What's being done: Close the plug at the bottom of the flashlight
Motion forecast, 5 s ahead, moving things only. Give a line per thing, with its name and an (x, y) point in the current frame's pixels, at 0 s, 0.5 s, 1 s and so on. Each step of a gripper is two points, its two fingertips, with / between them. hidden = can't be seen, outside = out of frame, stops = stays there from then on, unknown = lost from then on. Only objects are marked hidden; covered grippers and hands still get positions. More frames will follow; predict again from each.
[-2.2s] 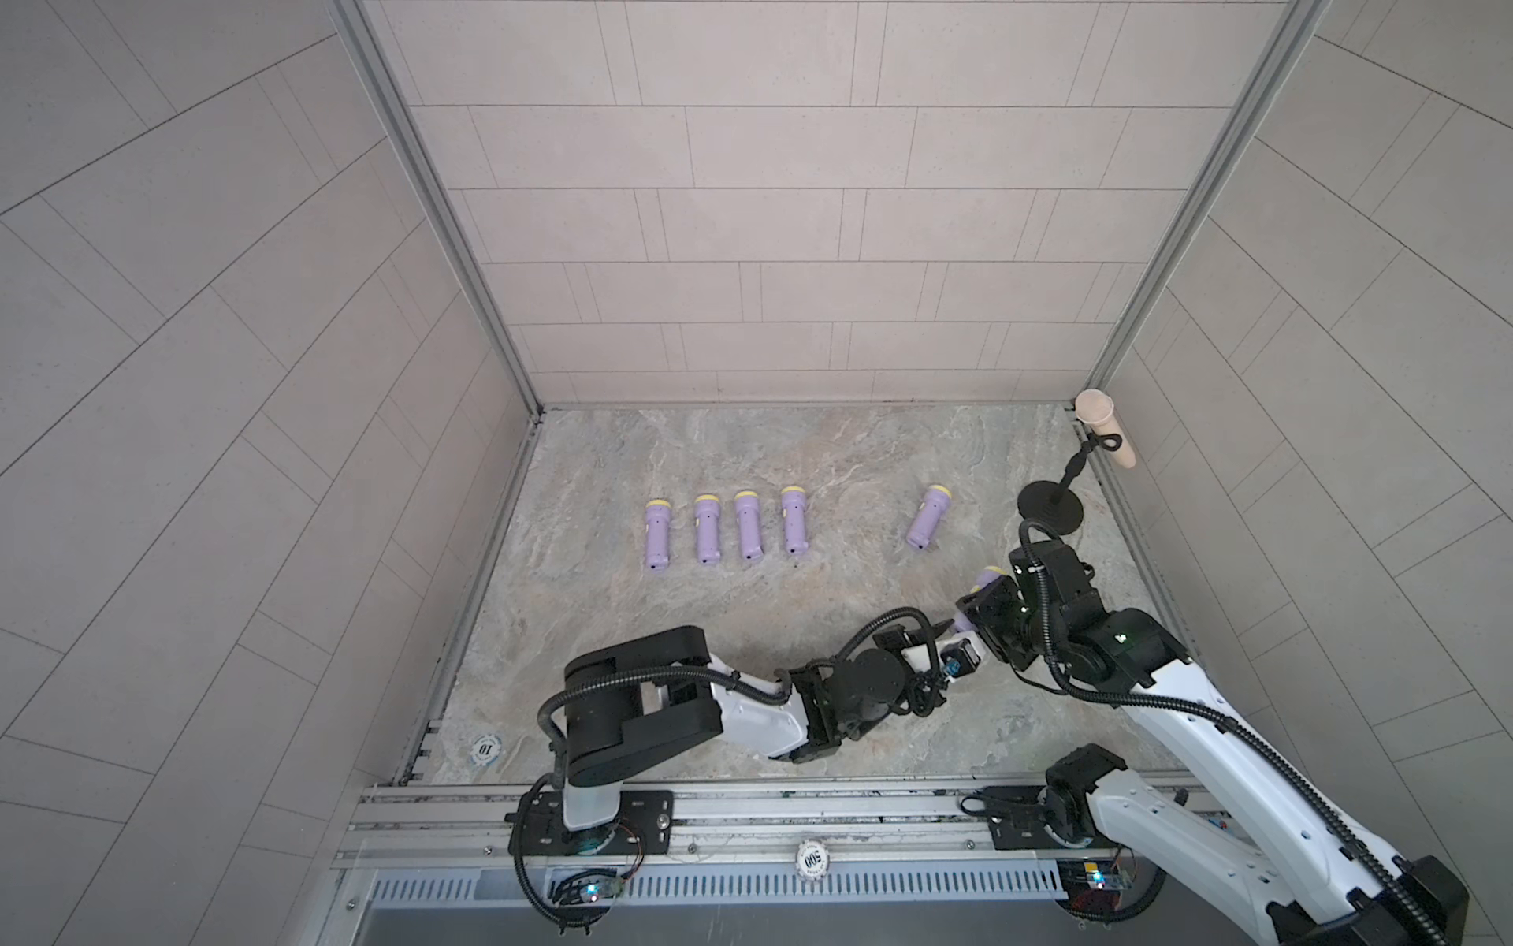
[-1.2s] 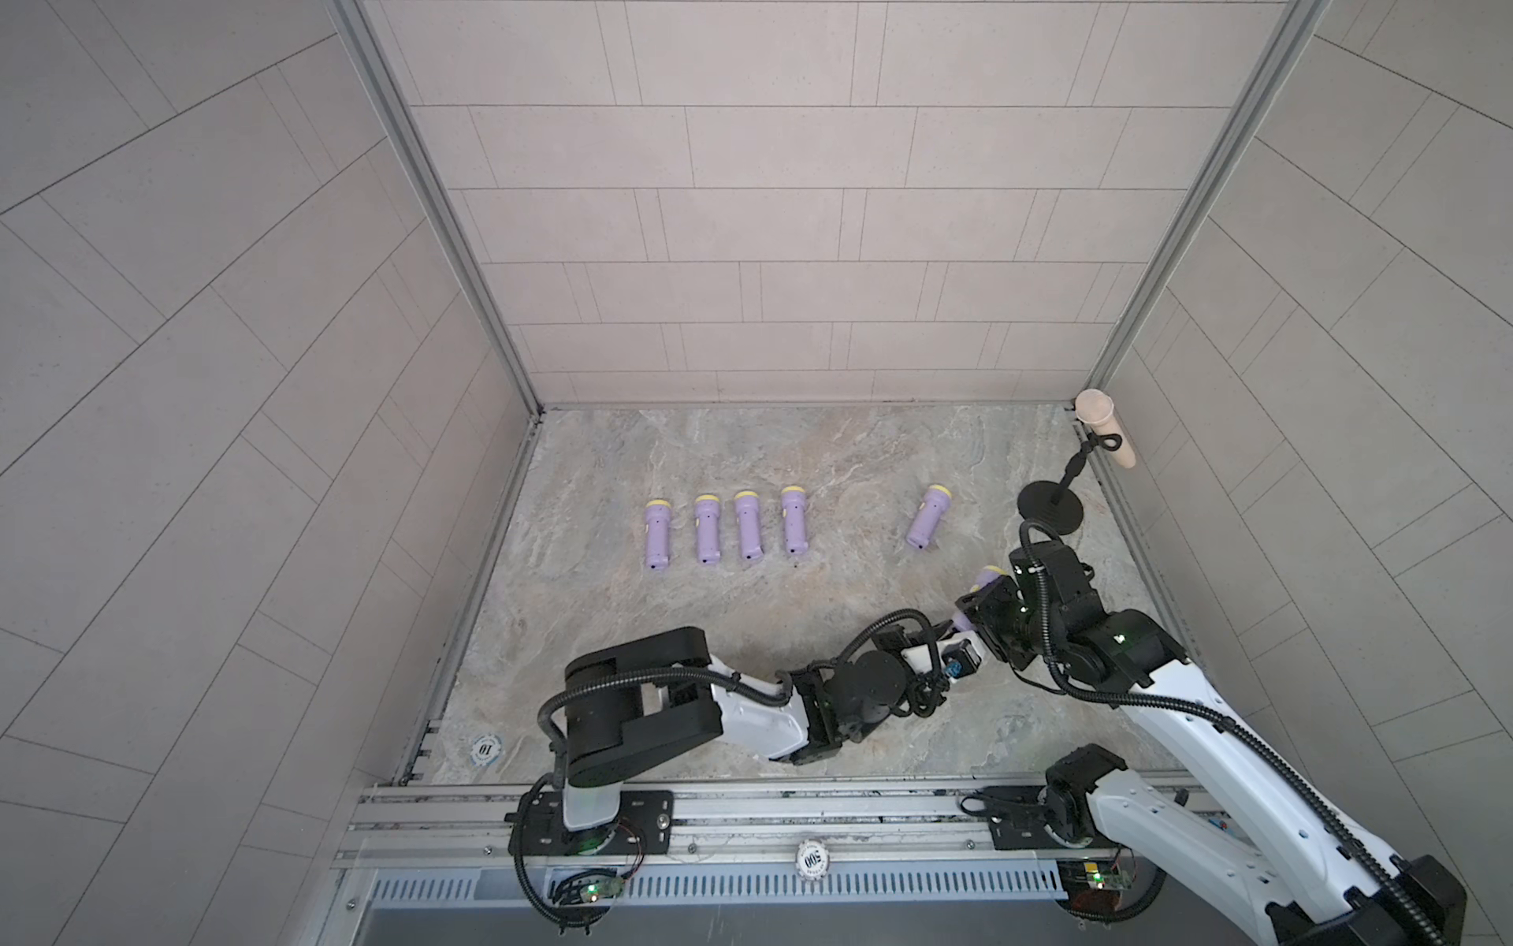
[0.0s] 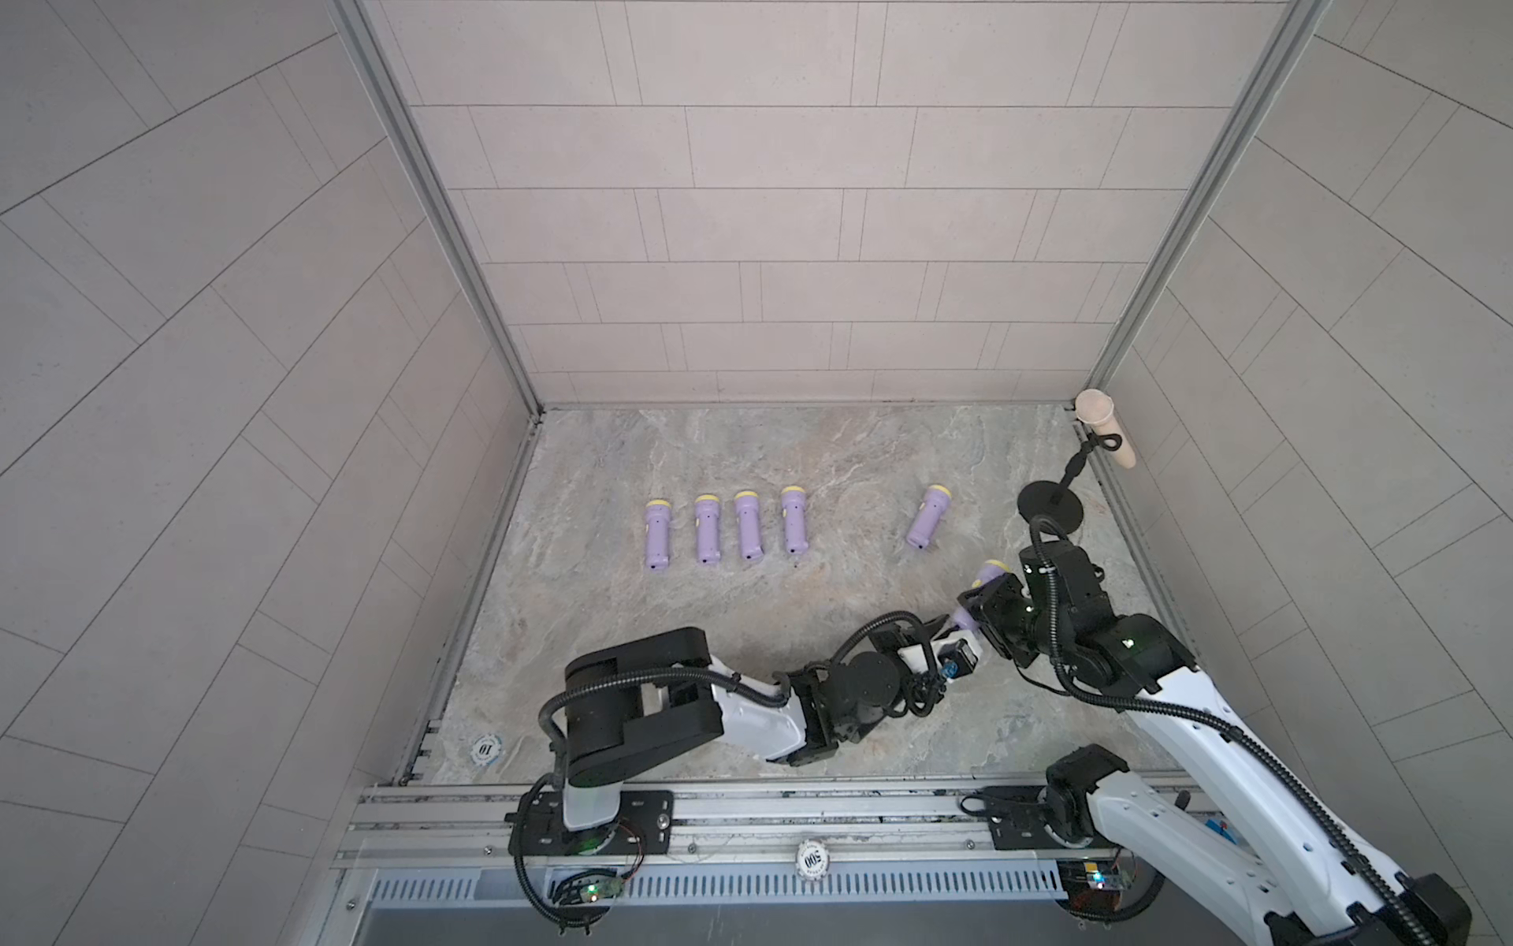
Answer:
purple flashlight with yellow rim: (979, 598) (991, 603) (955, 565) (896, 534) (853, 525) (840, 519) stops
left gripper: (946, 615)/(960, 629) (920, 594)/(953, 634) (856, 544)/(915, 589) (752, 509)/(826, 527) (640, 513)/(715, 517) (600, 517)/(676, 517) stops
right gripper: (960, 596)/(988, 610) (972, 603)/(1000, 617) (939, 575)/(967, 579) (883, 544)/(912, 543) (837, 534)/(867, 532) (824, 528)/(854, 526) stops

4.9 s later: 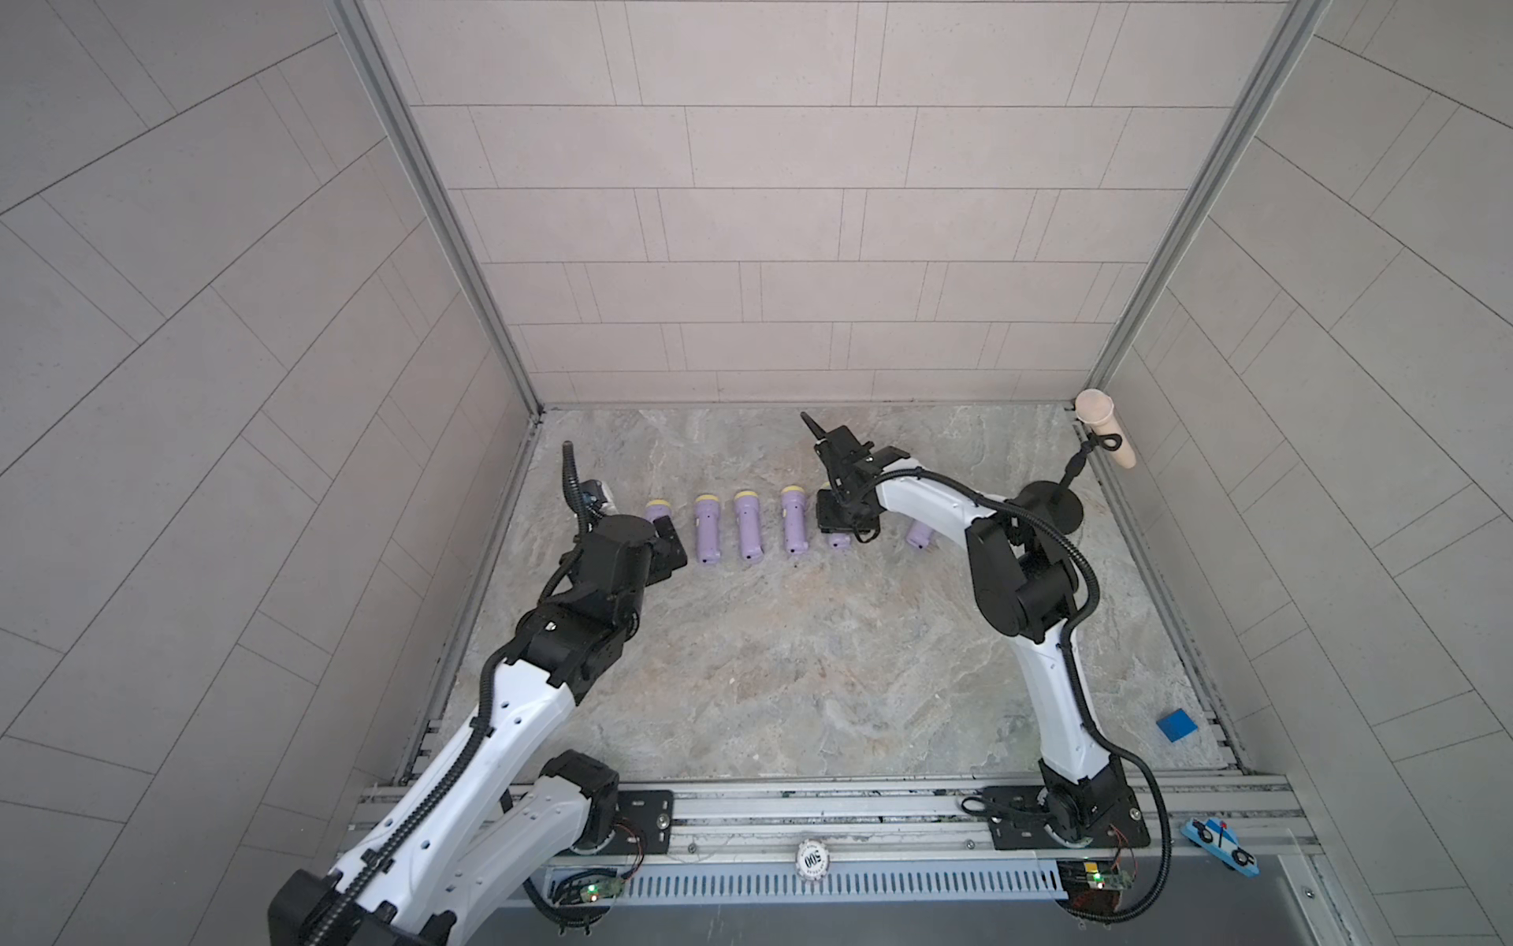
left gripper: (589, 518)/(667, 518) (589, 518)/(667, 518) (588, 518)/(666, 518) (587, 518)/(665, 517) (586, 518)/(664, 516) (586, 518)/(664, 516) (595, 520)/(672, 520) (640, 530)/(713, 540) (685, 540)/(753, 561) (727, 551)/(789, 581) (745, 557)/(802, 595)
right gripper: (823, 525)/(853, 523) (825, 527)/(856, 525) (825, 528)/(856, 526) (824, 530)/(859, 528) (823, 532)/(861, 529) (826, 526)/(864, 524) (835, 509)/(875, 510) (863, 511)/(902, 517) (890, 514)/(929, 524) (912, 516)/(950, 530) (912, 517)/(947, 531)

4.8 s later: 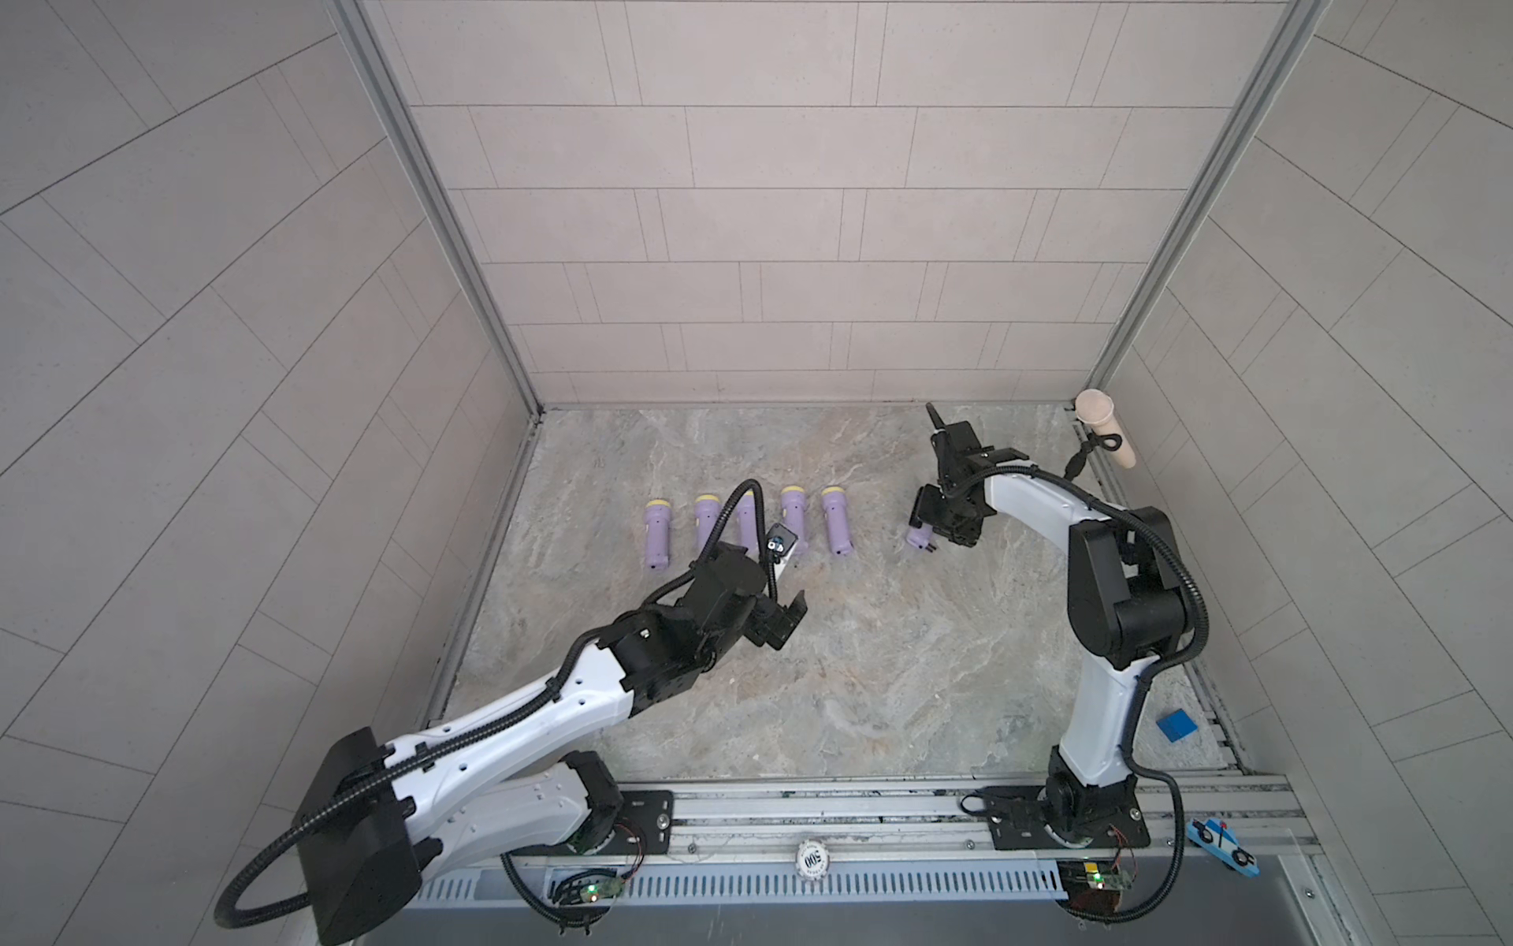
left gripper: (745, 558)/(801, 594) (746, 556)/(803, 597) (751, 557)/(807, 603) (754, 558)/(809, 605) (754, 558)/(806, 603) (754, 558)/(806, 603) (754, 558)/(806, 603) (757, 559)/(809, 606) (759, 560)/(811, 610) (766, 561)/(816, 615) (793, 559)/(841, 618)

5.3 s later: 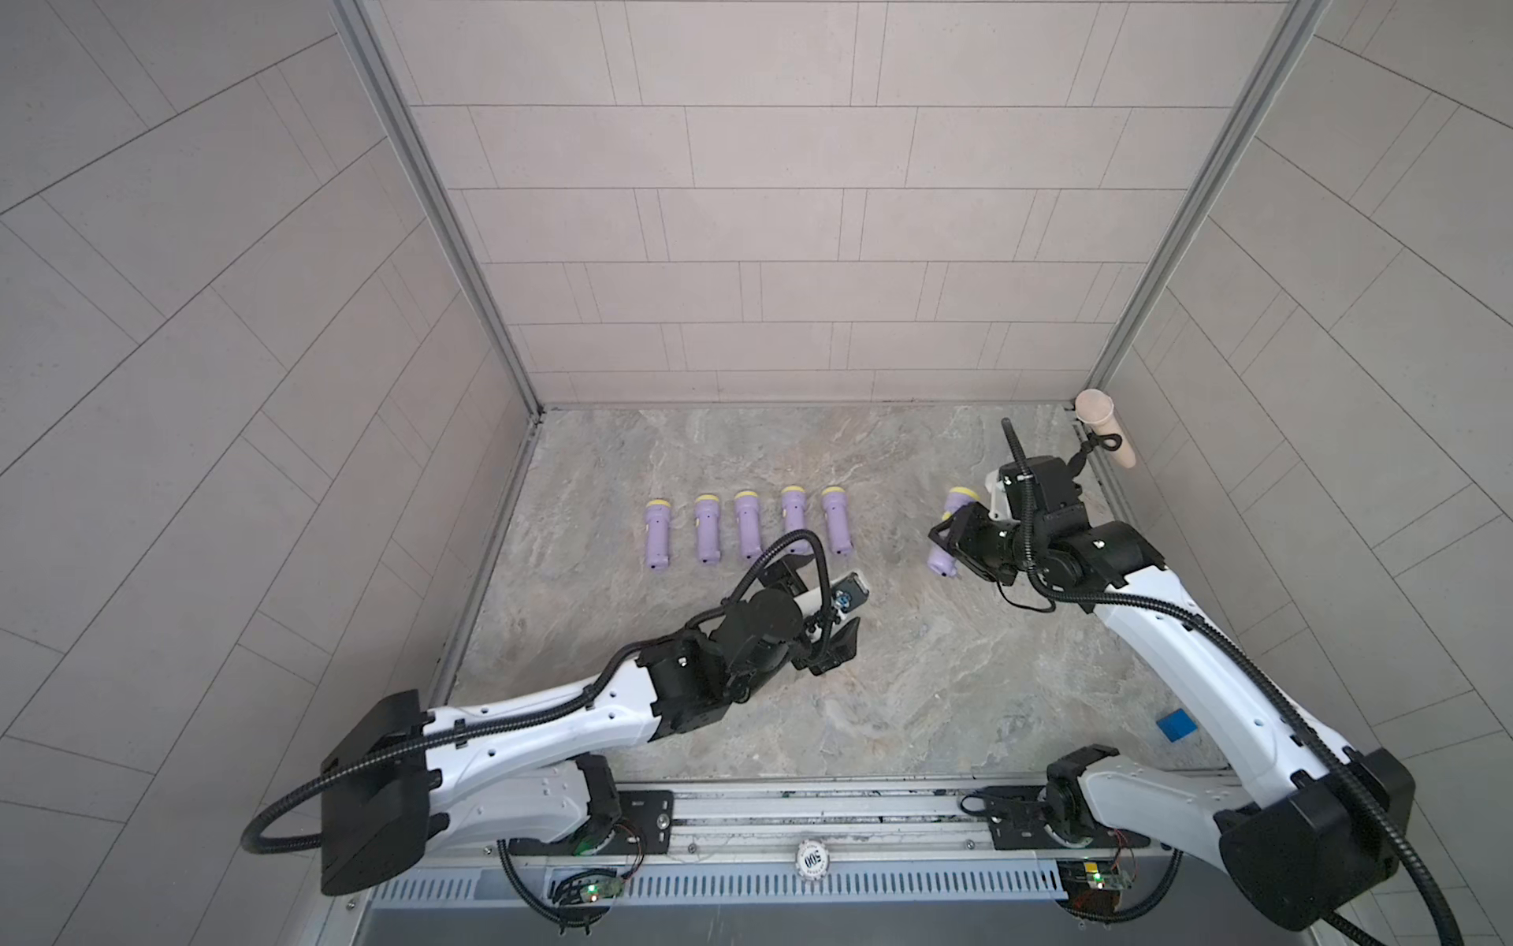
purple flashlight with yellow rim: (953, 532) (969, 549) (967, 561) (962, 561) (953, 565) (944, 570) (940, 570) stops
left gripper: (811, 558)/(858, 620) (856, 558)/(898, 625) (895, 564)/(925, 632) (908, 575)/(932, 641) (911, 576)/(933, 640) (913, 581)/(931, 634) (915, 585)/(928, 624) (915, 588)/(925, 616) (915, 591)/(923, 608) stops
right gripper: (931, 532)/(962, 546) (946, 549)/(976, 564) (945, 558)/(976, 575) (941, 558)/(971, 575) (934, 562)/(964, 578) (925, 565)/(956, 582) (921, 566)/(951, 582) stops

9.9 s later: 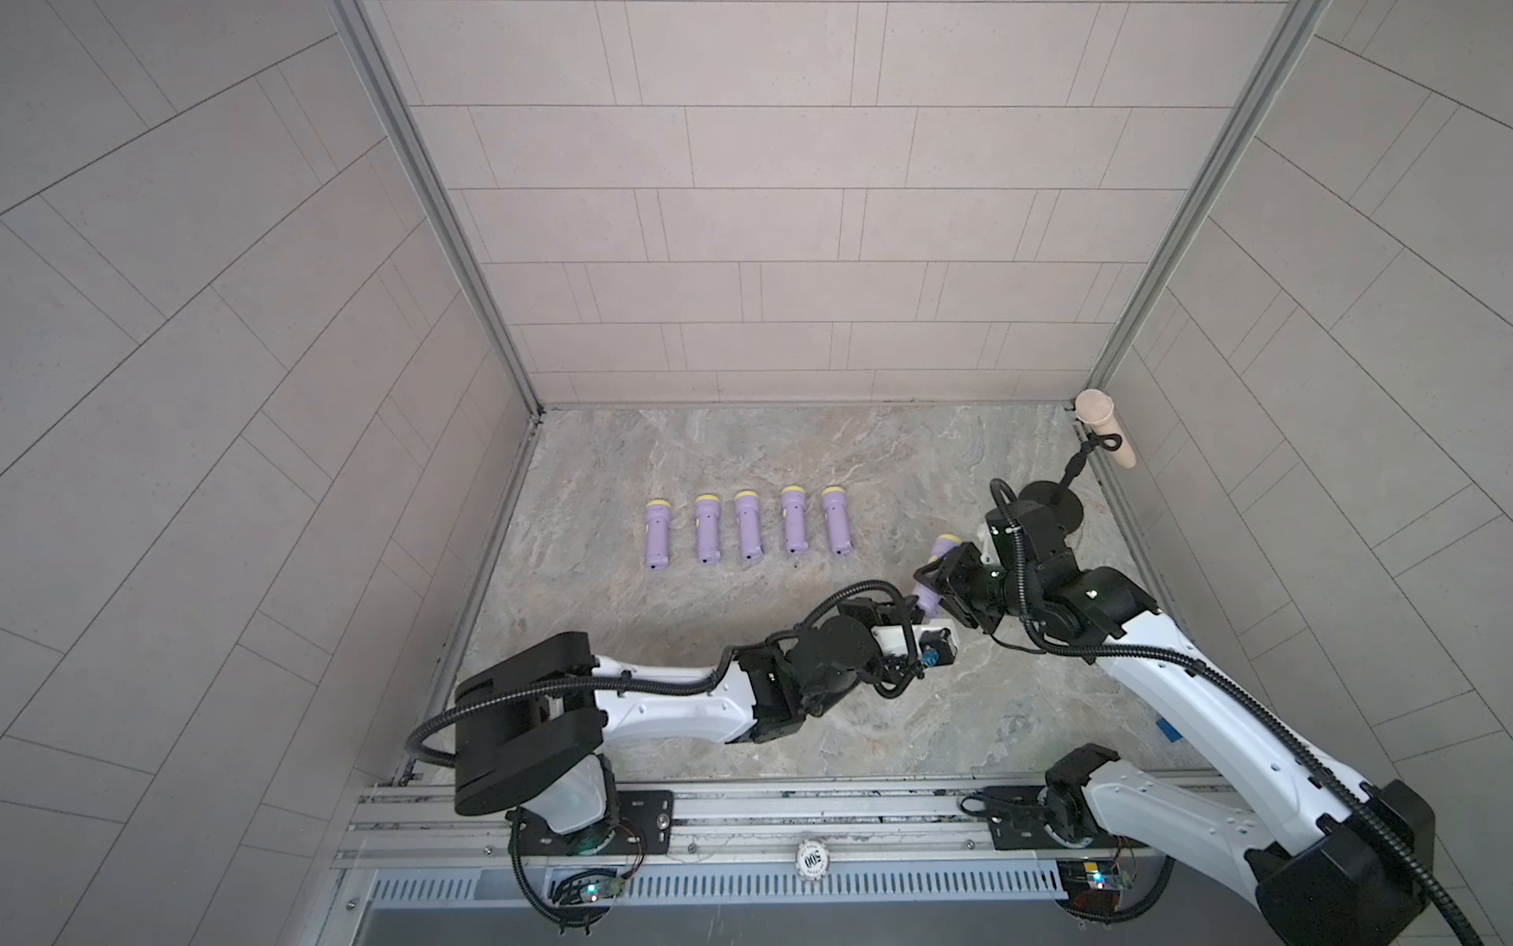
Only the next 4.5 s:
purple flashlight with yellow rim: (936, 575) (936, 575) (936, 575) (948, 579) (960, 584) (972, 589) (972, 562) (954, 541) (920, 524) (896, 523)
left gripper: (915, 596)/(920, 605) (915, 596)/(920, 605) (915, 596)/(920, 605) (911, 586)/(921, 616) (907, 575)/(923, 626) (903, 565)/(924, 636) (854, 537)/(895, 597) (769, 498)/(837, 527) (722, 489)/(796, 508) (702, 497)/(778, 508)
right gripper: (915, 572)/(946, 587) (915, 572)/(946, 587) (915, 572)/(946, 587) (927, 578)/(957, 592) (939, 583)/(969, 598) (950, 589)/(981, 603) (953, 569)/(983, 578) (939, 552)/(968, 554) (905, 532)/(934, 530) (880, 527)/(910, 525)

